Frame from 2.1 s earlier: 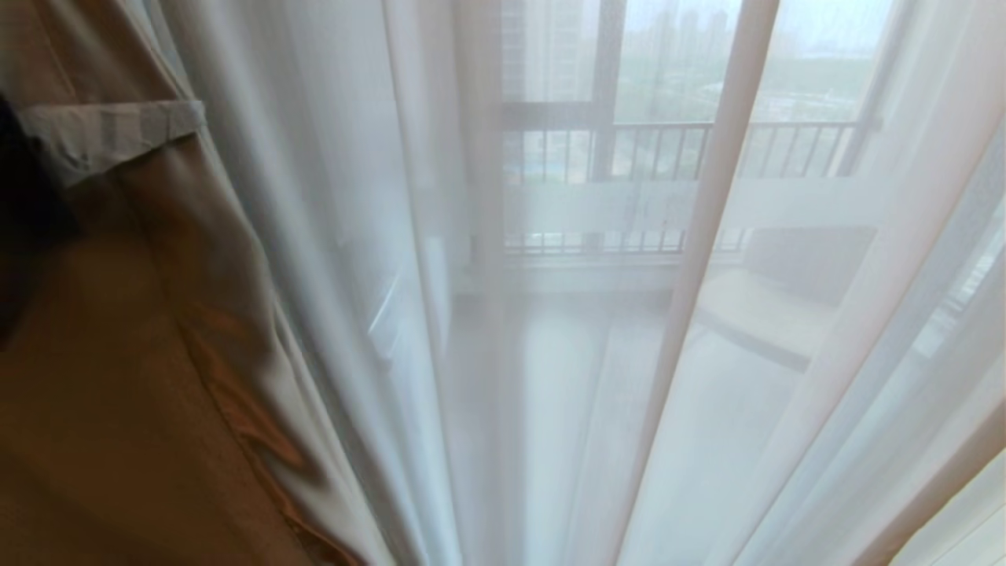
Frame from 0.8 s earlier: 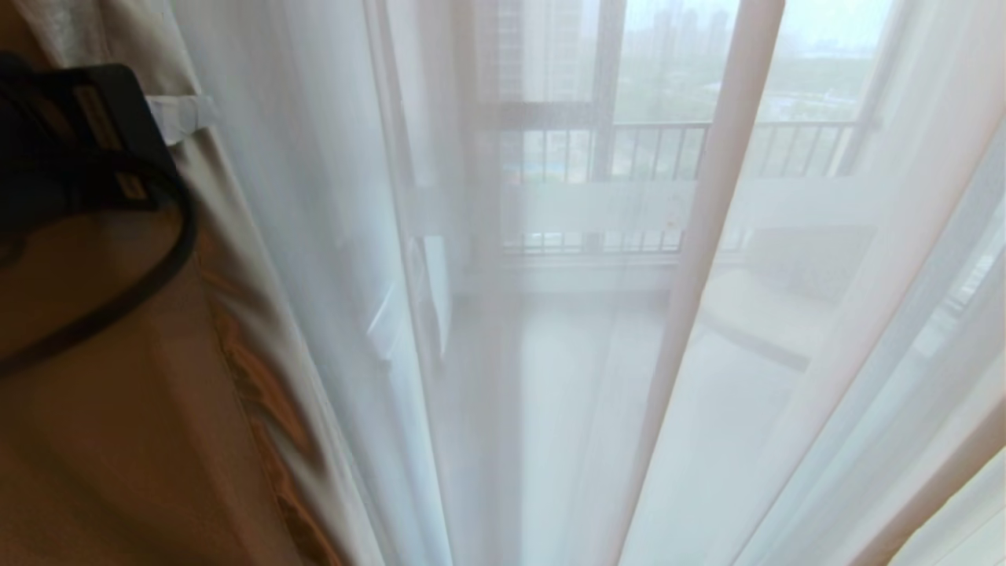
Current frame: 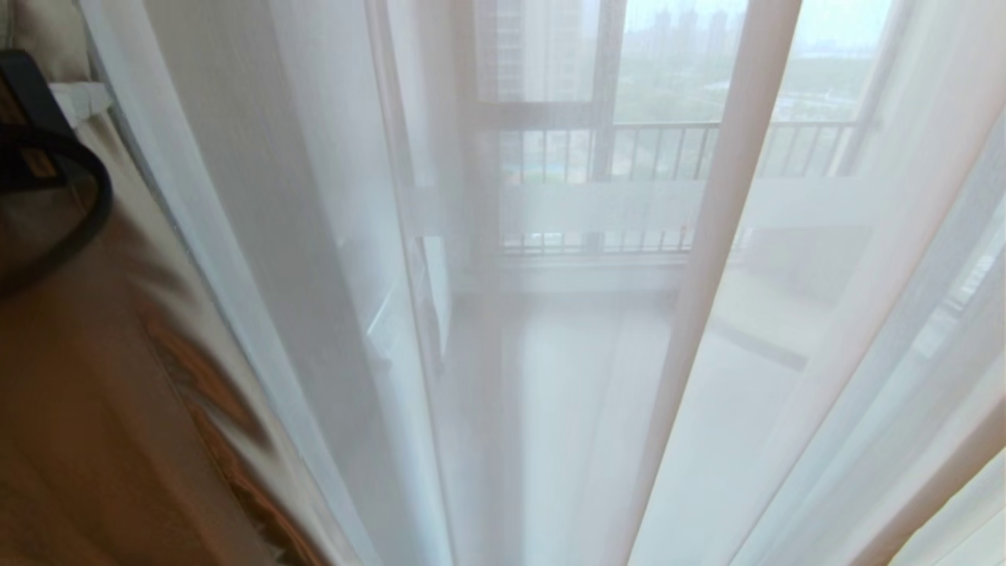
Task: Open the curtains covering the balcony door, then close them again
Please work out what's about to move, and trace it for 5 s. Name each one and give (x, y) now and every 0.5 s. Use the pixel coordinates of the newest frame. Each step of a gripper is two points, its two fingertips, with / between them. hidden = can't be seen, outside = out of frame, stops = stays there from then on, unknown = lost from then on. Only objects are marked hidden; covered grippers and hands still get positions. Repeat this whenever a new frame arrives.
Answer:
brown blackout curtain: (102, 369) (119, 353) (136, 336) (166, 316) (248, 283) (344, 275) (440, 267) (486, 278) (501, 283) stops
brown blackout curtain: (962, 511) (962, 511) (962, 511) (962, 511) (962, 511) (967, 516) (971, 522) (982, 544) hidden hidden hidden
left gripper: (110, 96)/(86, 91) (106, 116)/(83, 109) (101, 136)/(79, 127) (97, 152)/(75, 141) outside outside outside outside outside outside outside

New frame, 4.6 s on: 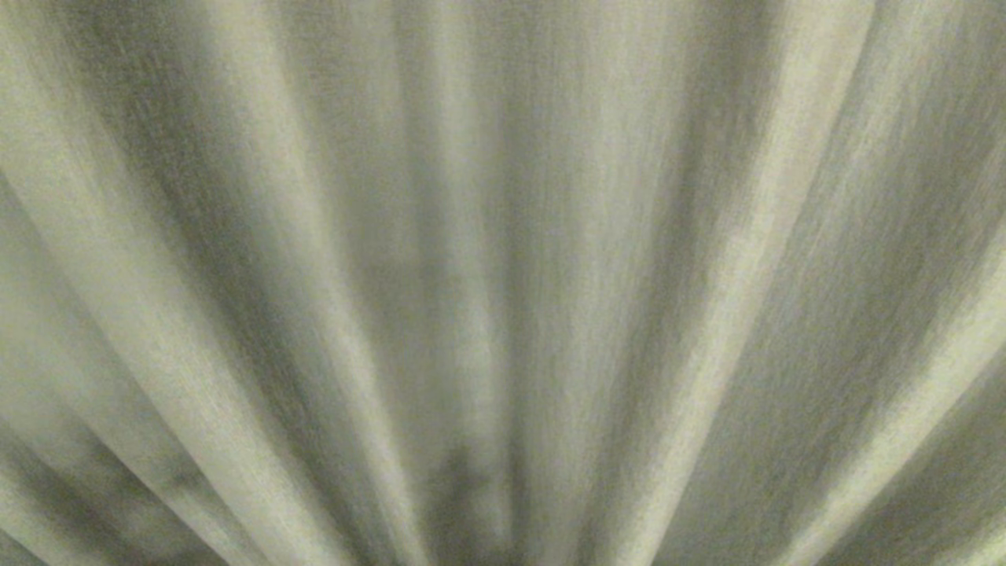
brown blackout curtain: (503, 283) (503, 283) (503, 283) (503, 283) (503, 283) (503, 283) (503, 283) (490, 281) (474, 280) (433, 278) (391, 276)
brown blackout curtain: hidden hidden hidden hidden hidden hidden hidden hidden (961, 511) (920, 430) (879, 350)

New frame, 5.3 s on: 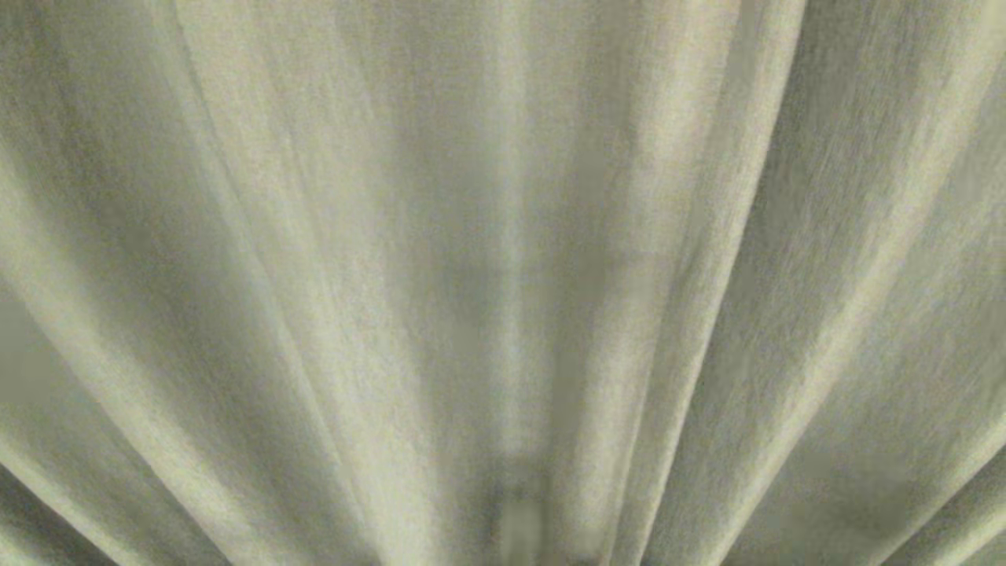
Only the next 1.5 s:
brown blackout curtain: (369, 275) (300, 280) stops
brown blackout curtain: (857, 307) (799, 284) stops

